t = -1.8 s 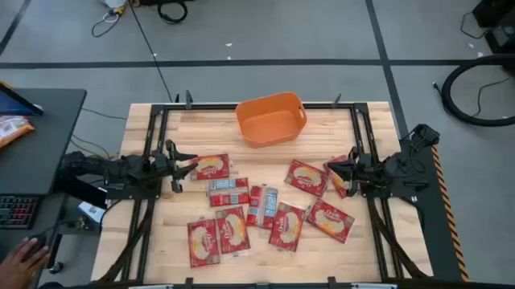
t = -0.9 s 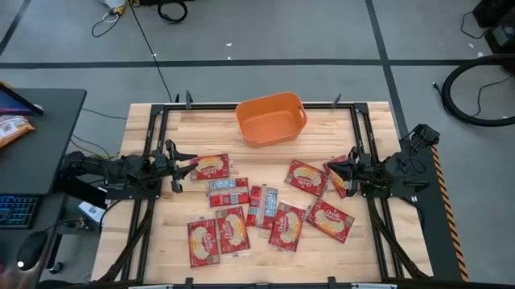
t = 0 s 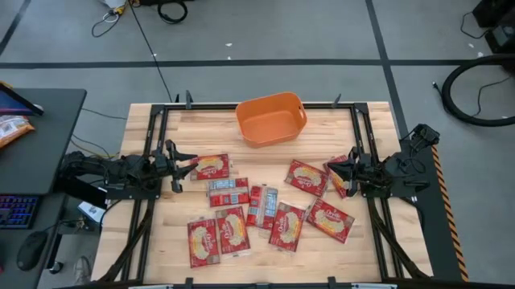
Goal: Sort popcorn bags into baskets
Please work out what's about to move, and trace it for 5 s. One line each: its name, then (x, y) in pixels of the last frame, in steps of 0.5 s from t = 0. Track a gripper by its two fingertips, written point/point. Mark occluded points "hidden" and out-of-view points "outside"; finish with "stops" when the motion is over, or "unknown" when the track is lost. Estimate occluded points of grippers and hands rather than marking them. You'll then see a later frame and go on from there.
robot's left gripper: (198, 156)/(199, 164) (198, 156)/(199, 164) (198, 155)/(199, 163) (192, 150)/(192, 156) (204, 154)/(205, 161) (207, 162)/(210, 170) (202, 168)/(206, 178) (202, 169)/(204, 180) (204, 171)/(203, 182) (203, 170)/(203, 180) (204, 172)/(204, 174)

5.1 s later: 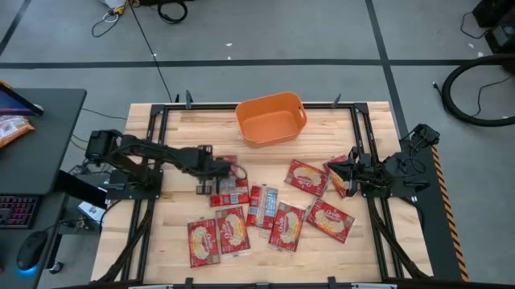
red popcorn bag: (220, 167) (257, 143) (278, 111) (278, 118) (277, 125) stops
red popcorn bag with blue panels: (229, 192) (229, 192) (229, 192) (229, 192) (229, 192) (229, 192) (229, 192) (229, 192) (230, 192) (232, 191) (249, 179)
robot's left gripper: (210, 169)/(210, 171) (255, 148)/(256, 150) (271, 119)/(272, 121) (265, 120)/(268, 126) (271, 154)/(270, 165) (244, 189)/(244, 199) (228, 197)/(230, 208) (223, 199)/(225, 209) (220, 197)/(222, 206) (220, 199)/(220, 201) (234, 189)/(234, 189)

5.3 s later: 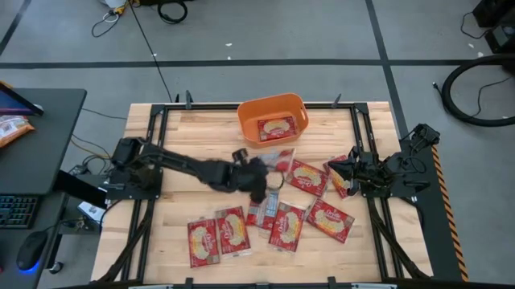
red popcorn bag with blue panels: (274, 161) (279, 120) (269, 124) stops
red popcorn bag: (204, 242) (204, 242) (204, 242) (204, 242) (204, 242) (204, 242) (204, 242) (201, 192) (201, 185) stops
robot's left gripper: (262, 168)/(262, 169) (269, 127)/(269, 128) (267, 124)/(271, 130) (287, 157)/(289, 165) (274, 193)/(273, 202) (228, 228)/(231, 236) (203, 243)/(205, 251) (200, 195)/(203, 203) (207, 190)/(213, 196) (205, 184)/(212, 189) (208, 179)/(219, 184)

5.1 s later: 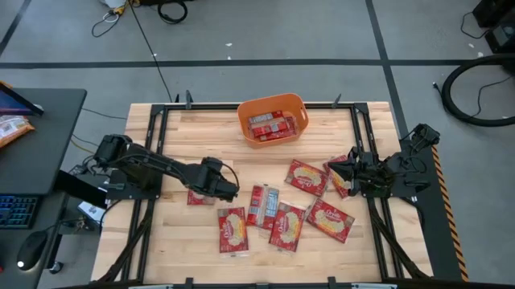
red popcorn bag: (201, 185) (201, 185) (199, 185) (201, 183) (224, 173) (254, 158) (274, 142) (282, 132) (279, 121) (276, 118) (272, 122)
robot's left gripper: (208, 177)/(220, 182) (210, 177)/(221, 183) (205, 187)/(212, 192) (209, 188)/(209, 189) (230, 178)/(230, 178) (259, 167)/(260, 168) (271, 155)/(271, 155) (278, 144)/(278, 145) (279, 126)/(279, 126) (272, 120)/(272, 122) (277, 130)/(278, 136)

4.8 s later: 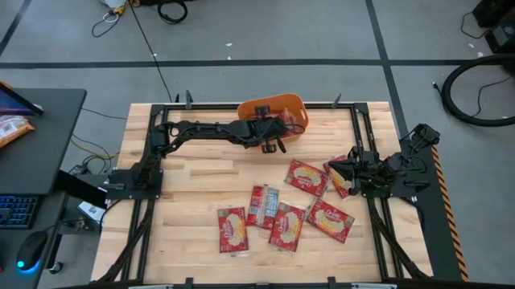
red popcorn bag: (233, 230) (233, 230) (233, 230) (233, 230) (233, 230) (234, 231) (236, 227) (233, 216) (256, 191) (280, 149) (278, 121)
robot's left gripper: (273, 122)/(273, 126) (285, 164)/(284, 170) (256, 209)/(255, 216) (232, 230)/(228, 237) (224, 228)/(217, 235) (222, 225)/(216, 231) (227, 230)/(224, 234) (222, 223)/(222, 224) (243, 196)/(243, 196) (274, 157)/(274, 158) (268, 122)/(268, 122)

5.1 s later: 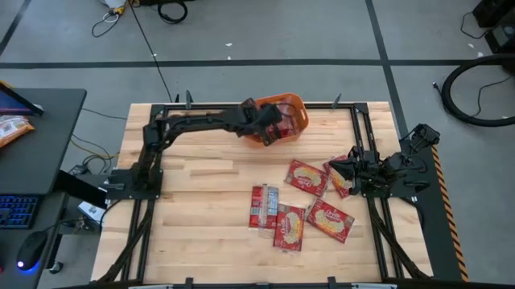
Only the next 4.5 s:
red popcorn bag: (307, 177) (307, 177) (307, 177) (308, 178) (307, 178) (306, 177) (304, 166) (299, 143) (287, 125) (278, 115)
robot's left gripper: (265, 120)/(265, 120) (268, 116)/(272, 122) (285, 163)/(283, 170) (305, 175)/(304, 183) (304, 182)/(301, 189) (296, 180)/(295, 184) (299, 174)/(299, 174) (289, 143)/(289, 143) (283, 124)/(283, 124) (269, 117)/(269, 118)

